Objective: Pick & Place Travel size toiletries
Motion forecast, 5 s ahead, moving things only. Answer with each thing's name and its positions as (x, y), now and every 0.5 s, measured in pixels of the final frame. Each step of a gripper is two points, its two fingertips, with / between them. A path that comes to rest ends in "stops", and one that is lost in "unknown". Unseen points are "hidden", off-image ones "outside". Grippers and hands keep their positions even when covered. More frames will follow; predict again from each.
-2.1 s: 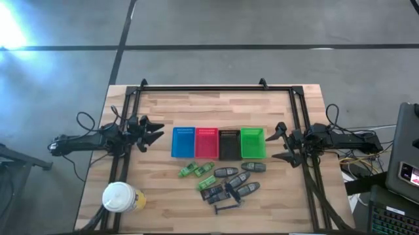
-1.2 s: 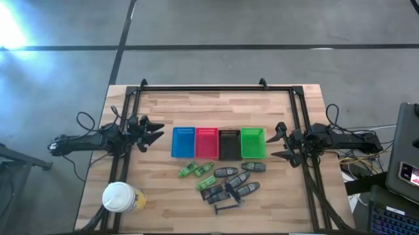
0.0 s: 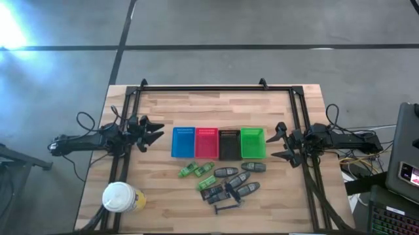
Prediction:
robot's right gripper: (271, 155)/(266, 142) (272, 156)/(266, 141) (272, 156)/(265, 141) (272, 155)/(266, 142) (272, 153)/(268, 141) (286, 121)/(278, 118) (286, 121)/(277, 120) (264, 167)/(264, 165) (269, 188)/(268, 177) (259, 195)/(255, 182) (252, 198)/(248, 184)

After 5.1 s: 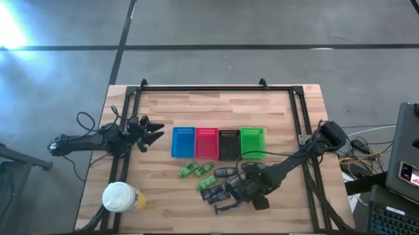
grey roll-on deodorant: (248, 189) (247, 189) (248, 186) (253, 167) (259, 149) (254, 144) (246, 144) stops
robot's right gripper: (252, 198)/(248, 183) (248, 194)/(247, 183) (249, 197)/(248, 188) (260, 192)/(265, 185) (257, 154)/(264, 154) (249, 144)/(255, 145) (240, 146)/(249, 147) (251, 152)/(262, 146) (267, 177)/(271, 163) (262, 176)/(265, 163) (257, 181)/(258, 166)

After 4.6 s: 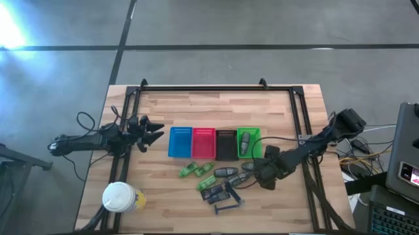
grey roll-on deodorant: (254, 167) (253, 168) (252, 169) (251, 170) (252, 161) (253, 151) (253, 142) stops
robot's right gripper: (262, 175)/(264, 162) (256, 181)/(257, 166) (252, 179)/(255, 166) (254, 178)/(256, 170) (260, 183)/(265, 177) (256, 161)/(264, 159) (249, 147)/(257, 147) (246, 148)/(257, 147) (246, 161)/(255, 156) (249, 190)/(250, 178) (242, 191)/(241, 176)

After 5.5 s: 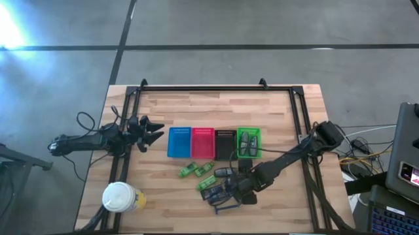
grey roll-on deodorant: (238, 181) (238, 181) (238, 181) (239, 181) (252, 165) (253, 150) (249, 142) stops
robot's right gripper: (240, 190)/(239, 176) (235, 188)/(235, 175) (234, 188)/(234, 174) (236, 189)/(235, 180) (247, 174)/(252, 167) (247, 140)/(254, 141) (245, 137)/(255, 139) (236, 173)/(238, 160) (224, 183)/(222, 171) (223, 177)/(222, 165) (226, 178)/(225, 164)

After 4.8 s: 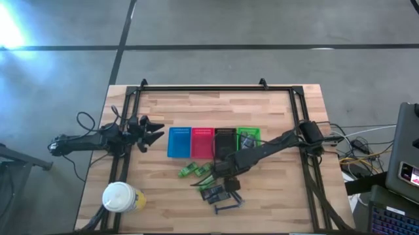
grey roll-on deodorant: (224, 169) (227, 163) (237, 151) (246, 144) (240, 147) stops
robot's left gripper: (164, 126)/(163, 132) (164, 126)/(164, 133) (164, 126)/(163, 132) (162, 122)/(160, 122) (156, 116)/(152, 120) (170, 142)/(172, 149) (183, 162)/(184, 171) (189, 171)/(194, 181) (186, 169)/(191, 180) (188, 166)/(193, 176) (190, 170)/(193, 176)
robot's right gripper: (225, 178)/(223, 164) (228, 177)/(228, 168) (243, 150)/(249, 144) (252, 138)/(260, 138) (244, 140)/(254, 141) (242, 138)/(255, 135) (240, 134)/(253, 129) (248, 133)/(261, 126) stops

